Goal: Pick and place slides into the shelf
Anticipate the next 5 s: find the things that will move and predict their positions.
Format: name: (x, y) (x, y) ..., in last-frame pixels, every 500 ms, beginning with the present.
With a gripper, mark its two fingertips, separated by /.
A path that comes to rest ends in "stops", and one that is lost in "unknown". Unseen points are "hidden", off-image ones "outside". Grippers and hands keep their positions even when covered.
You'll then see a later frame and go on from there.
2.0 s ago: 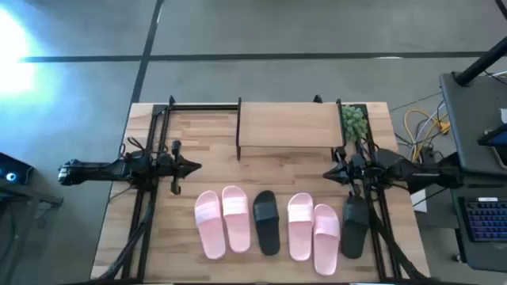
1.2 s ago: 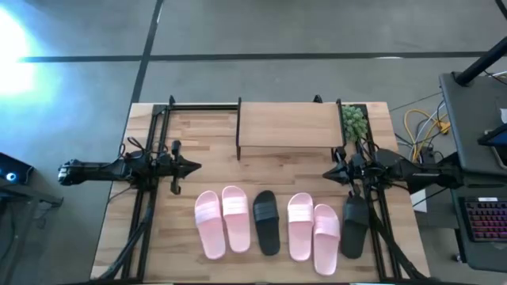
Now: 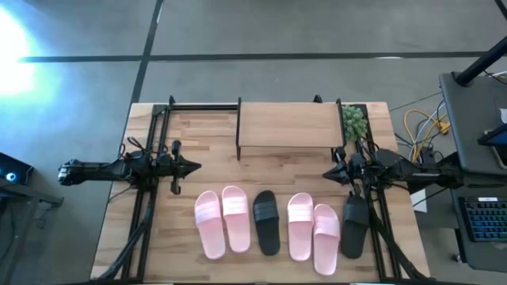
black slide sandal: (355, 226) (355, 226) (355, 226) (355, 226) (355, 226) (355, 226) (355, 226) (355, 226) (351, 222) (341, 211) (330, 199)
robot's right gripper: (322, 176)/(322, 176) (348, 176)/(348, 176) (320, 199)/(320, 199) (347, 212)/(347, 212) (357, 230)/(357, 230) (354, 231)/(354, 231) (353, 229)/(356, 222) (352, 227)/(356, 216) (356, 214)/(360, 205) (356, 208)/(356, 208) (334, 185)/(335, 185)

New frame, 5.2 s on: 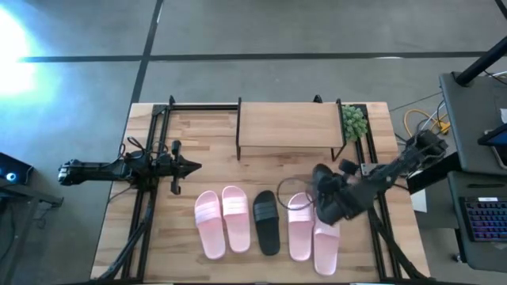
black slide sandal: (326, 195) (323, 187) (320, 180) (319, 174) (319, 168) stops
robot's right gripper: (328, 178)/(329, 178) (325, 165)/(325, 165) (324, 164)/(324, 164) (317, 161)/(319, 156) (319, 155)/(320, 149) (321, 166)/(323, 158) (305, 186)/(307, 177) (282, 217)/(280, 207) (258, 215)/(258, 206) (260, 216)/(262, 207) (267, 225)/(268, 215)

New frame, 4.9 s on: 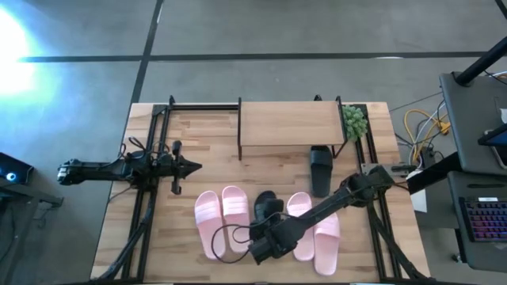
black slide sandal: (266, 222) (268, 221) (268, 215) (276, 198) (287, 176) (293, 168) (294, 169) (296, 171) (297, 176) stops
pink slide sandal: (301, 226) (301, 226) (301, 226) (301, 226) (301, 226) (301, 226) (301, 227) (301, 228) (300, 235) stops
robot's right gripper: (266, 226)/(267, 216) (268, 213)/(269, 205) (270, 196)/(270, 196) (280, 183)/(280, 182) (291, 162)/(291, 162) (294, 154)/(294, 154) (297, 158)/(297, 154) (299, 172)/(299, 164) (294, 185)/(299, 179) (279, 206)/(281, 205) (287, 209)/(287, 209)

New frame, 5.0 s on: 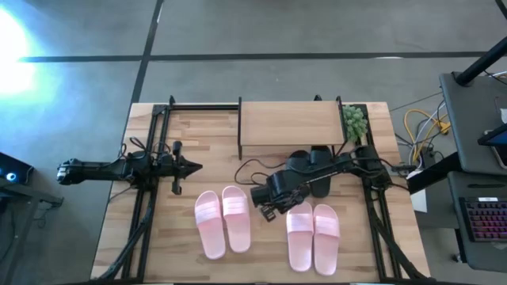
black slide sandal: (297, 177) (299, 172) (299, 166) stops
pink slide sandal: (299, 236) (299, 236) (299, 236) (299, 236) (299, 236) (299, 236) (299, 236) (299, 235) (298, 232) (291, 231) (270, 212)
robot's right gripper: (287, 209)/(287, 209) (292, 197)/(292, 197) (298, 200)/(298, 200) (259, 220)/(259, 220) (267, 227)/(270, 219) (288, 252)/(290, 241) (297, 243)/(300, 228) (303, 232)/(305, 219) (300, 222)/(302, 214) (292, 222)/(292, 222) (267, 190)/(267, 190)

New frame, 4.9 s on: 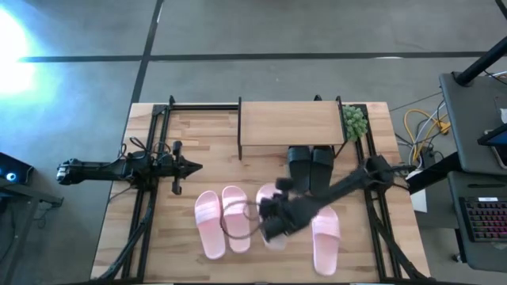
pink slide sandal: (272, 216) (265, 197) (257, 178) (255, 172) (255, 169) stops
pink slide sandal: (326, 239) (326, 239) (326, 239) (326, 239) (326, 239) (326, 239) (326, 239) (326, 239) (321, 239) (308, 238) (294, 226)
robot's right gripper: (272, 197)/(272, 197) (257, 163)/(257, 163) (256, 159)/(256, 159) (258, 156)/(259, 155) (253, 167)/(256, 160) (278, 186)/(280, 178) (301, 235)/(303, 226) (321, 238)/(325, 231) (331, 223)/(334, 217) (323, 217)/(323, 217) (289, 208)/(289, 208)

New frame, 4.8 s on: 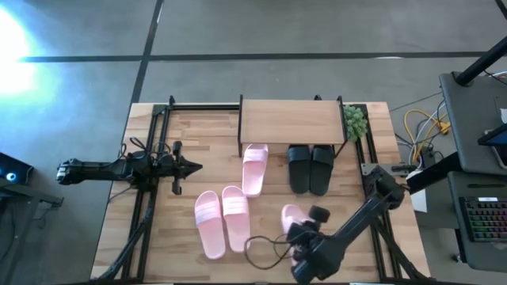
pink slide sandal: (299, 237) (286, 209) (273, 181) (273, 174) (274, 170) (276, 171) stops
robot's right gripper: (302, 222)/(302, 222) (286, 188)/(286, 188) (278, 165)/(278, 165) (276, 156)/(276, 156) (280, 156)/(280, 156) (288, 156)/(288, 155) (284, 157)/(284, 157) (282, 162)/(284, 156) (272, 167)/(276, 161) (278, 195)/(281, 189) (262, 215)/(264, 211)

